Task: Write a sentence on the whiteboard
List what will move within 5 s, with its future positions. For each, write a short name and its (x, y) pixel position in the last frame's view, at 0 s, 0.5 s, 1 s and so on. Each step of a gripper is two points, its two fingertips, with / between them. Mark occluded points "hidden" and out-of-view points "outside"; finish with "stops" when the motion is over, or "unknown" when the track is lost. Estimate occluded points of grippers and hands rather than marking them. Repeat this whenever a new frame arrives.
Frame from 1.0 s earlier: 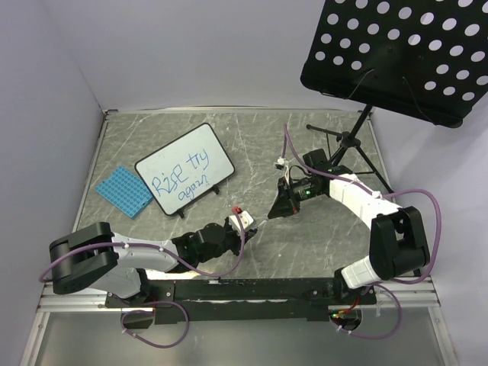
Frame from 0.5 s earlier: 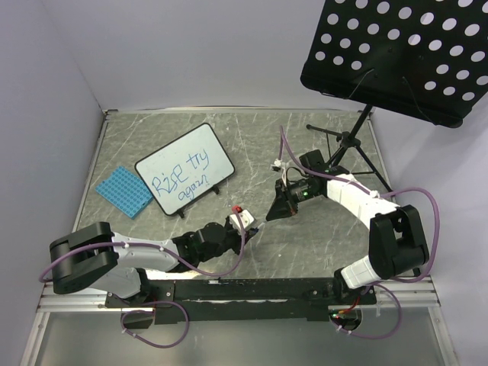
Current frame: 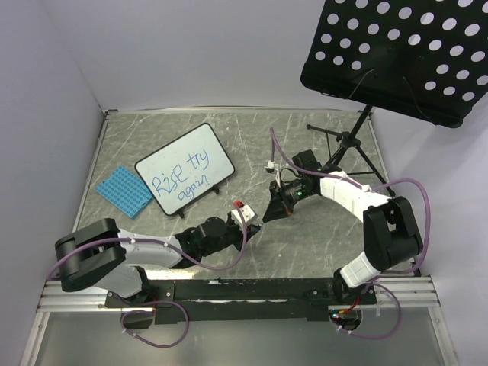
white marker with blue cap: (267, 217) (265, 216) (264, 218) (263, 220) (263, 221) (263, 222) (261, 223) (258, 224) (257, 223) (250, 216) (248, 223)
robot's left gripper: (257, 226)/(258, 228) (260, 220)/(261, 221) (252, 206)/(262, 219) (239, 207)/(251, 224) (248, 229)/(254, 242) (252, 239)/(253, 241) (252, 243)/(252, 243) (250, 244)/(251, 245) (250, 243)/(250, 244) (246, 235)/(247, 235) (231, 242)/(233, 242)
robot's right gripper: (263, 220)/(263, 219) (259, 221)/(259, 220) (257, 220)/(258, 220) (258, 222)/(258, 222) (258, 224)/(258, 223) (258, 224)/(258, 223) (256, 228)/(256, 227) (252, 230)/(252, 229) (251, 228)/(251, 227) (251, 228)/(254, 219) (257, 217)/(264, 206)

